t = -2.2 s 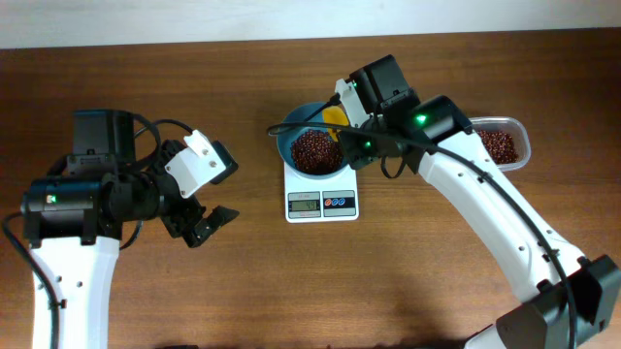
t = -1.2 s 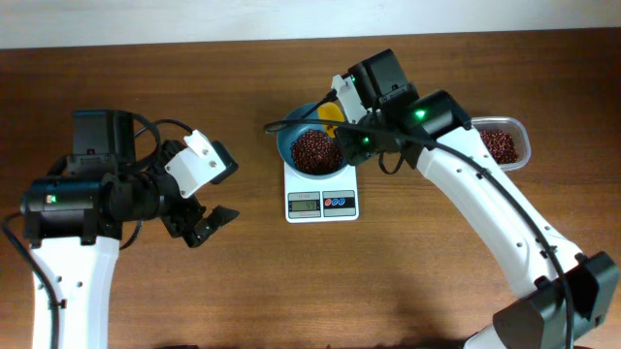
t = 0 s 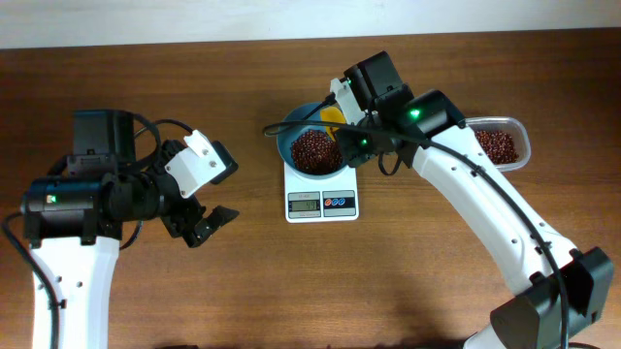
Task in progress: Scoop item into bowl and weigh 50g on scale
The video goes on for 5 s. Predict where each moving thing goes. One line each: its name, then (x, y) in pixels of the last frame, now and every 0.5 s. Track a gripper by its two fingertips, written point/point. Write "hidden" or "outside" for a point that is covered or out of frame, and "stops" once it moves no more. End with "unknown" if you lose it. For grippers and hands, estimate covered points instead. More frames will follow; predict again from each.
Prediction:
yellow measuring scoop: (340, 125) (336, 128) (337, 123) hidden hidden hidden hidden (488, 132) (485, 133) (481, 136) (476, 139)
right gripper: (344, 132)/(348, 127) (342, 134)/(346, 129) (342, 130)/(346, 125) (385, 122)/(389, 117) (457, 113)/(461, 108) (528, 104)/(533, 99) (536, 109)/(541, 106) (501, 123)/(507, 124) (485, 129)/(490, 132) (481, 131)/(486, 134) (477, 133)/(482, 137)

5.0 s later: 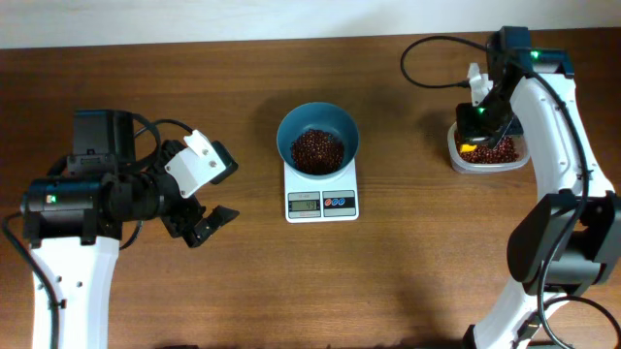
yellow measuring scoop: (476, 139) (487, 140) (497, 141) (507, 142) (499, 142) (491, 142) (490, 141) (495, 135) (445, 117) (364, 106) (346, 109)
right gripper: (477, 133)/(482, 137) (489, 138)/(493, 138) (501, 143)/(504, 140) (513, 147)/(514, 142) (504, 146)/(505, 140) (495, 144)/(495, 139) (493, 144)/(493, 138) (498, 139)/(498, 133) (450, 124)/(451, 118) (370, 115)/(372, 110) (350, 118)/(354, 113)

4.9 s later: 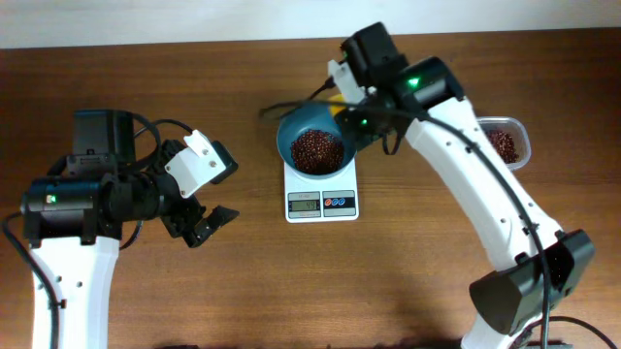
yellow measuring scoop: (346, 110) (343, 105) (416, 44) hidden hidden (546, 213) (540, 229) (537, 238) hidden hidden hidden
right gripper: (350, 118)/(354, 113) (347, 115)/(352, 111) (417, 55)/(423, 51) outside outside (533, 222)/(538, 226) (525, 232)/(529, 237) (514, 238)/(518, 242) (499, 235)/(504, 239) (484, 233)/(489, 237) (482, 233)/(487, 237)

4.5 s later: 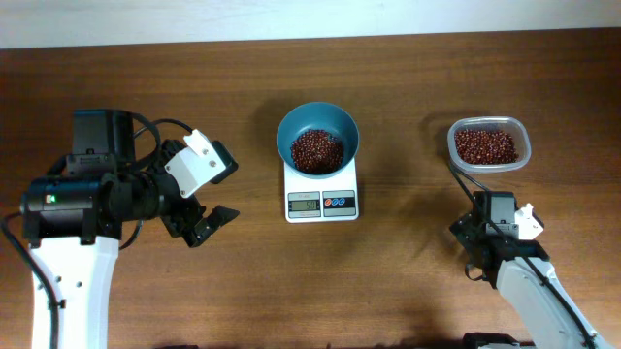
yellow measuring scoop: hidden hidden (501, 230) (498, 228) hidden hidden hidden (503, 239) (506, 250) (505, 250) (498, 226)
right gripper: (484, 233)/(489, 237) (482, 233)/(487, 237) (479, 233)/(485, 237) (478, 230)/(483, 234) (487, 234)/(493, 238) (496, 236)/(502, 239) (499, 234)/(505, 238) (502, 232)/(507, 236) (511, 231)/(518, 236) (514, 217)/(525, 235) (503, 184)/(521, 230)

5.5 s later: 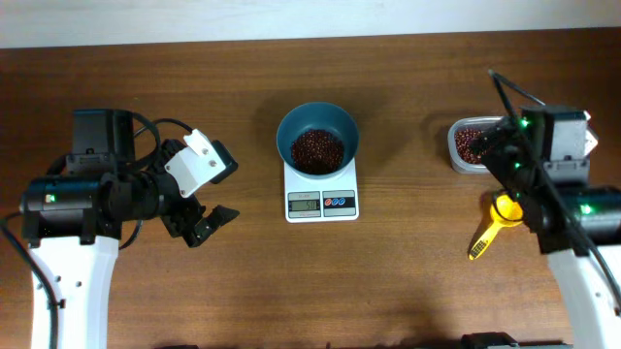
left gripper: (239, 213)/(236, 167) (239, 213)/(236, 167) (239, 213)/(236, 167) (239, 213)/(236, 167) (239, 213)/(236, 167) (239, 213)/(236, 167) (239, 214)/(236, 168) (239, 215)/(236, 168) (235, 230)/(206, 192) (232, 240)/(177, 218) (230, 240)/(176, 226)
right gripper: (477, 148)/(515, 194) (496, 172)/(553, 179) (490, 195)/(549, 208) (479, 204)/(537, 216) (463, 204)/(519, 211) (450, 204)/(505, 206) (446, 204)/(502, 206) stops

